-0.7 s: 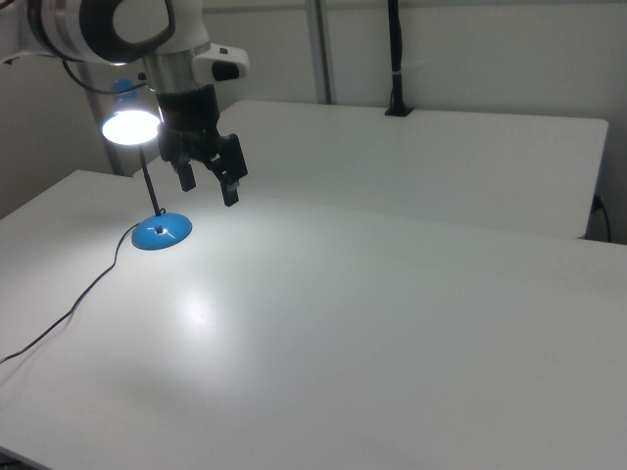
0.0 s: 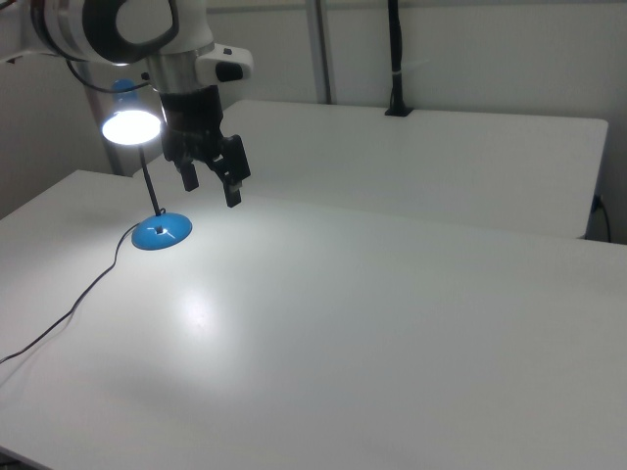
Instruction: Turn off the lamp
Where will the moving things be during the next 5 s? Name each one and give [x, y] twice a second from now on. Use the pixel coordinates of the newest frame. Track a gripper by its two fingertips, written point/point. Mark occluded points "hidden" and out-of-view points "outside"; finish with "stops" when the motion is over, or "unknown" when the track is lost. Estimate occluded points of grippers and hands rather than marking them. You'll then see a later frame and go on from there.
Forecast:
gripper: [233, 205]/[195, 191] [228, 208]/[200, 197] [195, 222]/[195, 222] [188, 221]/[188, 221] [183, 217]/[182, 217] [169, 214]/[167, 214] [166, 217]/[165, 218] [163, 225]/[162, 225] [163, 230]/[162, 231] stops

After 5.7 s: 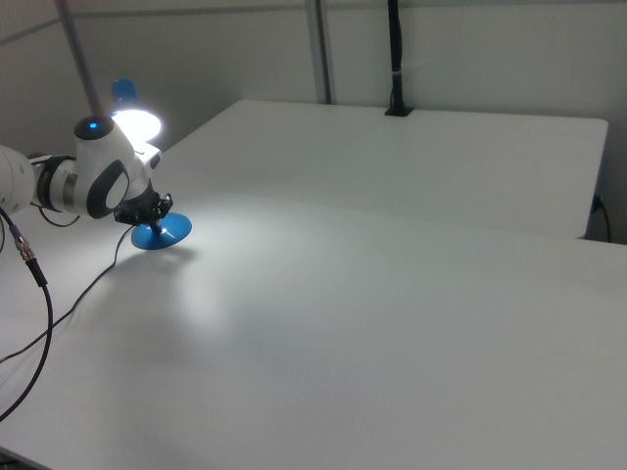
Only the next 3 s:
gripper: [156, 228]/[155, 228] [156, 229]/[155, 229] [158, 228]/[157, 228] [158, 230]/[157, 230] [163, 247]/[161, 247] [183, 224]/[149, 221] [224, 223]/[179, 215]

